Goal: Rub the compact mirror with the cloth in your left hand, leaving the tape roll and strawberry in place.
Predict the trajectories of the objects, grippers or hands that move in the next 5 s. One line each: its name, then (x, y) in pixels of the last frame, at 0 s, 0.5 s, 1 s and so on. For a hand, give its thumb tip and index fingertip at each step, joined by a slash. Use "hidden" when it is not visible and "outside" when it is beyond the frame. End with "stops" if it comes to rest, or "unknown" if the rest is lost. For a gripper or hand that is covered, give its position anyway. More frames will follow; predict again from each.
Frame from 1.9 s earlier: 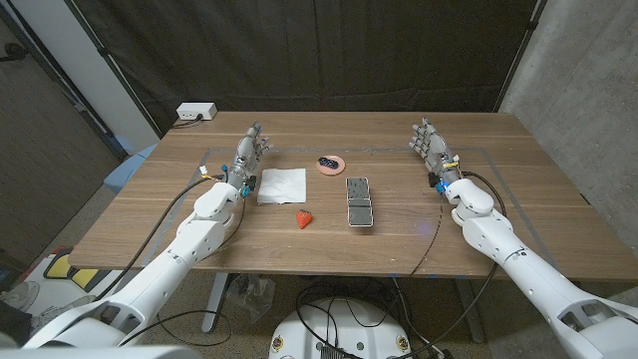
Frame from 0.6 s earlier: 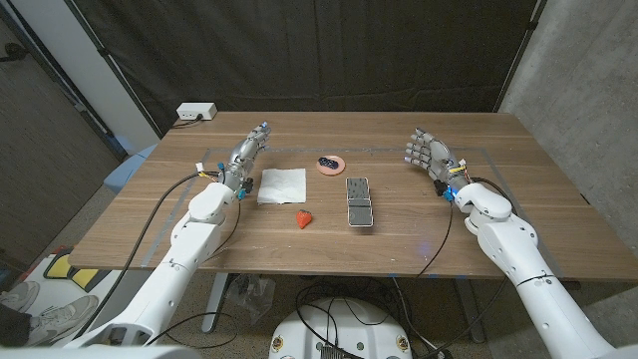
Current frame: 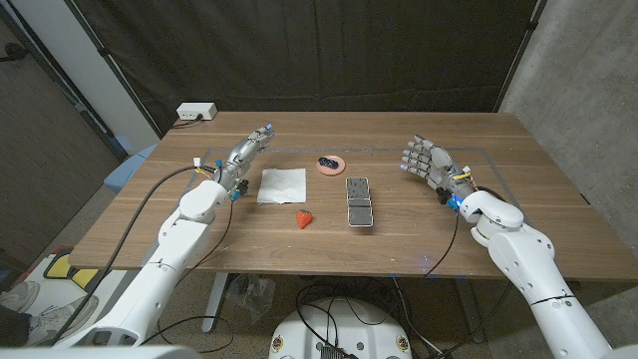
right robot hand: (415, 137)/(409, 144) (412, 148)/(403, 156) (403, 158)/(391, 169) (397, 169)/(383, 182) (400, 179)/(387, 196) (401, 189)/(388, 208) (397, 198)/(384, 218) (389, 202)/(377, 223) (380, 206)/(370, 226) (371, 210)/(362, 230) (366, 214)/(358, 231)

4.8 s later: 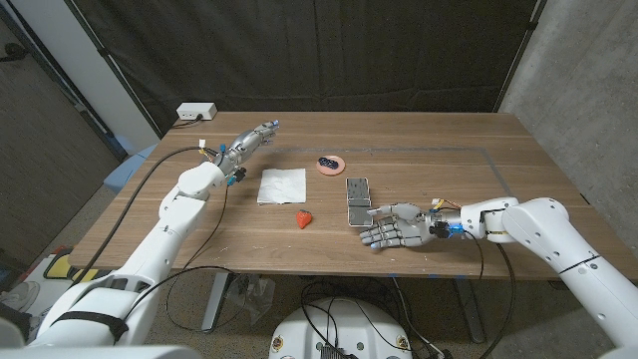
pink folding compact mirror: (359, 201) (359, 201) (359, 201) (359, 195) (359, 195) (362, 193) (365, 184) (369, 173) (376, 163) (377, 156) (376, 156)
left robot hand: (275, 123)/(278, 128) (274, 123)/(277, 128) (273, 124)/(276, 128) (273, 124)/(276, 128) (274, 123)/(277, 127) (276, 123)/(279, 127) (280, 123)/(284, 128) (285, 125)/(289, 132) (289, 134)/(292, 146) (286, 149)/(289, 157) (282, 166)/(289, 157)
right robot hand: (368, 212)/(360, 231) (363, 216)/(356, 230) (359, 221)/(352, 230) (357, 213)/(350, 220) (361, 208)/(352, 218) (366, 201)/(359, 210) (371, 189)/(364, 198) (375, 180)/(369, 190) (379, 173)/(373, 183) (380, 168)/(373, 178) (380, 168)/(372, 178)

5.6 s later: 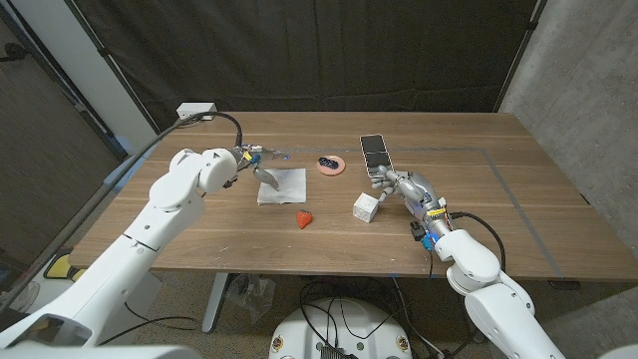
pink folding compact mirror: (376, 156) (378, 156) (377, 156) (375, 155) (374, 154) (375, 154) (376, 154) (374, 151) (370, 148) (365, 144) (357, 141)
white cloth: (282, 185) (282, 185) (282, 185) (283, 184) (283, 182) (279, 183) (277, 183) (284, 170) (295, 148) (306, 128) (319, 116)
left robot hand: (277, 187)/(288, 157) (278, 191)/(290, 163) (279, 195)/(291, 168) (280, 194)/(291, 173) (281, 192)/(289, 177) (279, 188)/(285, 179) (277, 185)/(282, 179) (282, 173)/(287, 167) (291, 153)/(296, 147) (301, 135)/(306, 128) (315, 123)/(320, 114)
right robot hand: (380, 168)/(372, 177) (381, 167)/(373, 177) (380, 167)/(372, 177) (378, 166)/(370, 177) (377, 165)/(369, 177) (377, 165)/(369, 177) (377, 165)/(369, 177) (375, 164)/(368, 175) (371, 163)/(365, 172) (365, 162)/(362, 169) (357, 160)/(356, 165)

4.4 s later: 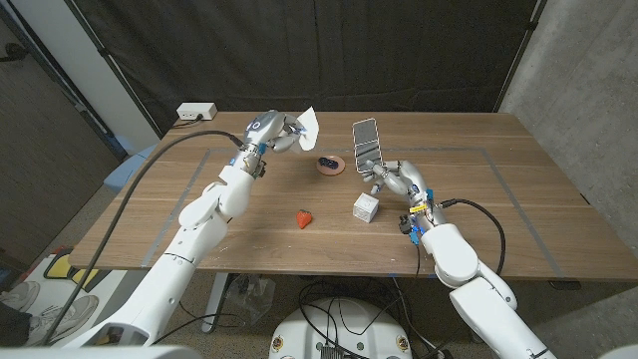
pink folding compact mirror: (367, 145) (358, 142) (350, 139) (347, 136) stops
white cloth: (303, 131) (317, 118) (330, 106) (338, 104) (345, 105) (352, 111) (357, 120) (353, 123) stops
left robot hand: (298, 138)/(303, 131) (312, 125)/(317, 117) (326, 113)/(331, 103) (333, 112)/(339, 102) (338, 114)/(345, 104) (342, 121)/(350, 112) (345, 128)/(353, 121) (342, 130)/(350, 123) stops
right robot hand: (367, 163)/(363, 170) (358, 161)/(357, 166) (350, 159)/(352, 163) (343, 155)/(348, 156) (339, 151)/(346, 151) (337, 149)/(345, 149) (336, 148)/(344, 148) (337, 146)/(345, 147) stops

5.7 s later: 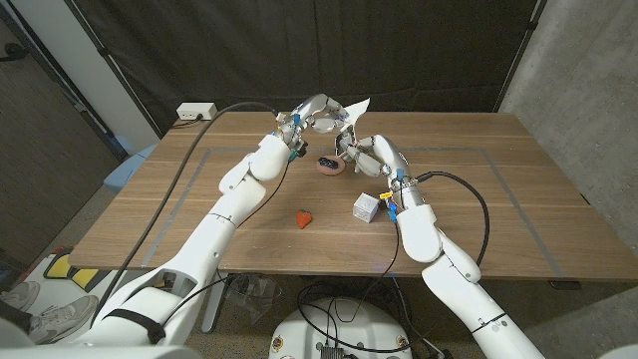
pink folding compact mirror: (345, 133) (344, 133) (343, 134) (346, 135) (353, 136) (359, 136) (361, 147) (359, 164) (355, 183) (362, 188) (369, 193)
white cloth: (350, 116) (345, 112) (341, 108) (330, 104) (309, 100) (288, 97) (278, 114) (275, 134) (275, 152) (277, 157) (280, 162)
left robot hand: (341, 123)/(348, 117) (336, 120)/(343, 112) (331, 117)/(338, 108) (320, 114)/(327, 104) (301, 112)/(308, 101) (281, 110)/(288, 98) (271, 122)/(277, 113) (267, 139)/(274, 132) (265, 158)/(273, 151) (268, 163)/(276, 155) (272, 168)/(279, 160)
right robot hand: (341, 145)/(349, 146) (341, 145)/(349, 146) (342, 145)/(349, 146) (345, 146)/(352, 147) (353, 147)/(358, 149) (360, 147)/(365, 151) (364, 158)/(369, 161) (363, 172)/(369, 175) (360, 186)/(367, 189) (372, 193)/(374, 197) (384, 200)/(380, 205)

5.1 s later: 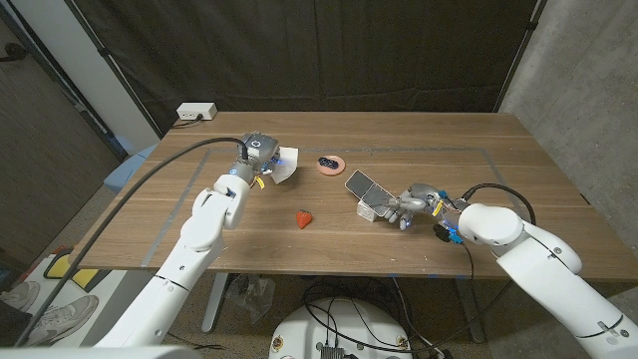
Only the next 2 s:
white cloth: (280, 164) (284, 170) stops
left robot hand: (272, 169)/(279, 161) (285, 169)/(286, 151) (295, 169)/(290, 143) (288, 167)/(284, 141) (282, 166)/(278, 140)
right robot hand: (387, 201)/(382, 206) (390, 202)/(383, 209) (392, 199)/(385, 209) (390, 179)/(384, 200) (389, 160)/(383, 190)

